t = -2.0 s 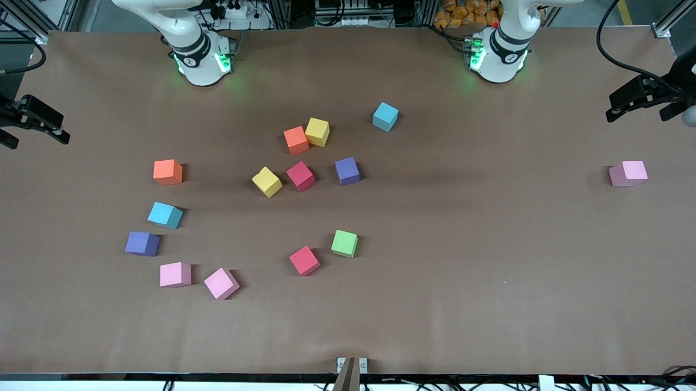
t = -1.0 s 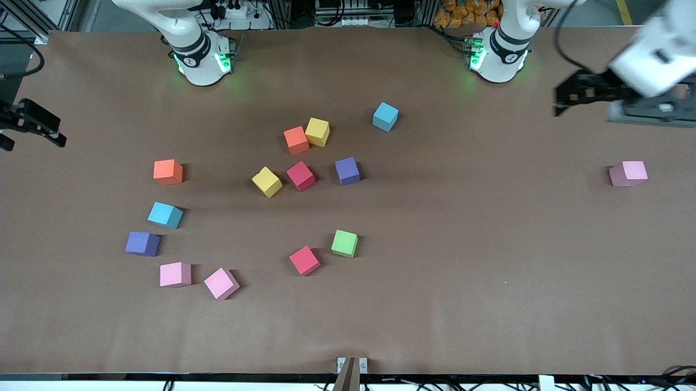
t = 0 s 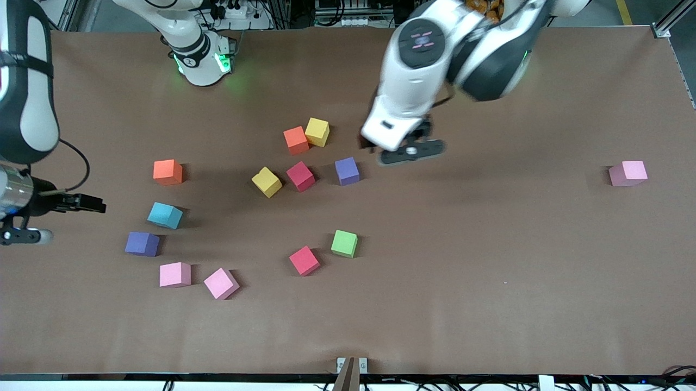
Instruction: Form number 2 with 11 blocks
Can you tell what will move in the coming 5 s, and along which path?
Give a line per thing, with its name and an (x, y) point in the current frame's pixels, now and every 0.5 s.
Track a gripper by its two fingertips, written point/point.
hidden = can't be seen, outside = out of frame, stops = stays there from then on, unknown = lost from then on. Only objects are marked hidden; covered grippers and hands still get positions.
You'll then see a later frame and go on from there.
robot's left gripper: (368, 151)/(404, 143) (306, 139)/(335, 126) (283, 133)/(308, 119) (275, 140)/(299, 129) (275, 143)/(299, 133) (276, 137)/(300, 125) (279, 132)/(302, 121) (283, 133)/(306, 122) (284, 133)/(307, 122) (286, 137)/(309, 127) (287, 140)/(310, 131)
robot's right gripper: (69, 209)/(105, 209) (106, 213)/(139, 212) (132, 219)/(164, 219) (143, 218)/(174, 220) stops

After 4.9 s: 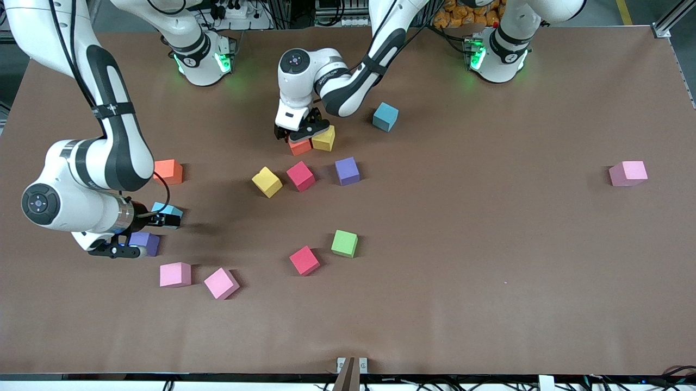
orange block: (300, 143) (300, 143) (300, 143) (300, 143) (299, 142) (290, 134) (284, 123) stops
robot's left gripper: (286, 139)/(310, 129) (287, 141)/(311, 131) (287, 142)/(311, 132) (287, 142)/(309, 132) (289, 140)/(304, 134) (279, 129)/(294, 124) (275, 118)/(292, 118) (278, 119)/(294, 119) (277, 120)/(294, 120) (274, 119)/(300, 119) (266, 114)/(292, 113)
robot's right gripper: (148, 221)/(178, 222) (148, 221)/(178, 223) (156, 221)/(186, 223) (158, 222)/(188, 225) (161, 221)/(191, 225) (165, 221)/(195, 225) (167, 221)/(197, 225) (166, 221)/(196, 225) (166, 221)/(196, 225) (169, 222)/(199, 226) (174, 221)/(204, 226)

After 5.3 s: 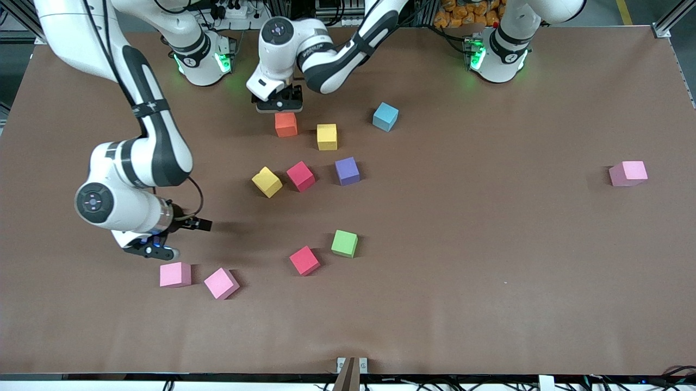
yellow block: (327, 137) (327, 137) (327, 137) (327, 137) (327, 137) (327, 137) (327, 137) (327, 136) (327, 135) (326, 132) (314, 128)
robot's left gripper: (262, 105)/(290, 104) (276, 102)/(305, 100) (305, 119)/(332, 120) (312, 129)/(340, 131) (317, 142)/(338, 128) (336, 145)/(339, 120) (329, 139)/(328, 114) (327, 142)/(325, 118) (327, 143)/(326, 119) (326, 140)/(325, 124) (313, 135)/(313, 119)
robot's right gripper: (179, 221)/(209, 227) (198, 222)/(226, 230) (212, 209)/(238, 219) (216, 192)/(242, 204) (219, 190)/(244, 204) (226, 186)/(250, 200) (245, 178)/(268, 191) (249, 175)/(271, 189) (254, 175)/(276, 189) stops

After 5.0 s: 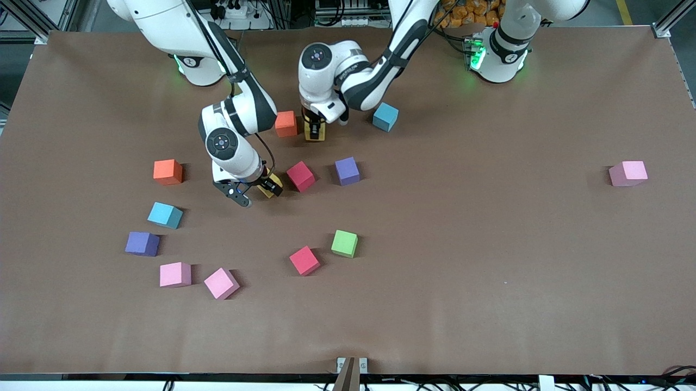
yellow block: (314, 128) (308, 125) (308, 127) (306, 128) (303, 126) (300, 127) (300, 127) (300, 126) stops
yellow block: (269, 184) (262, 187) (251, 184) (244, 170) (239, 155) (241, 140) (241, 138) (242, 139) (247, 136) (255, 130) (254, 132)
robot's left gripper: (314, 135)/(314, 119) (309, 131)/(309, 115) (308, 135)/(308, 119) (303, 134)/(303, 118) (302, 134)/(302, 118) (300, 134)/(300, 119) (299, 134)/(300, 119) (299, 133)/(300, 118) (300, 132)/(301, 116) stops
robot's right gripper: (255, 177)/(276, 191) (255, 184)/(268, 195) (244, 184)/(254, 196) (233, 167)/(242, 179) (232, 150)/(239, 164) (234, 135)/(240, 150) (236, 132)/(241, 147) (237, 133)/(241, 148) (241, 130)/(245, 145) (249, 124)/(253, 139) (248, 126)/(253, 141)

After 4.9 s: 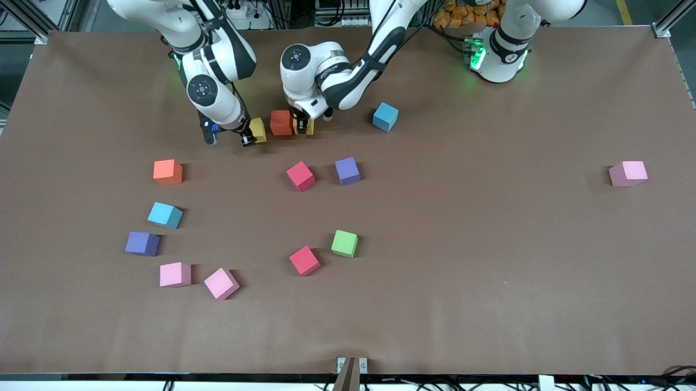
yellow block: (256, 130) (250, 139) stops
robot's right gripper: (249, 125)/(253, 140) (243, 134)/(248, 149) (240, 140)/(247, 154) stops

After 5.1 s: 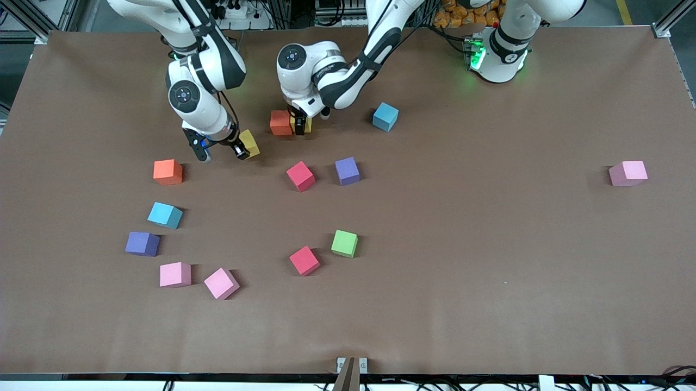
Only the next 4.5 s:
yellow block: (247, 143) (248, 143) (251, 142) (253, 138) (253, 133) (252, 133) (257, 130) (259, 129) stops
robot's left gripper: (301, 131)/(302, 107) (300, 131)/(301, 107) (298, 131)/(299, 107) (296, 123)/(297, 98) (304, 105)/(311, 80) (324, 128)/(338, 103) (353, 165)/(371, 141) (365, 178)/(385, 157) (363, 185)/(383, 163) (364, 186)/(383, 165)
robot's right gripper: (239, 141)/(246, 154) (240, 140)/(247, 153) (242, 139)/(250, 152) (247, 133)/(253, 147) (245, 127)/(252, 141) (246, 127)/(250, 142) (251, 125)/(255, 139) (253, 124)/(257, 138) stops

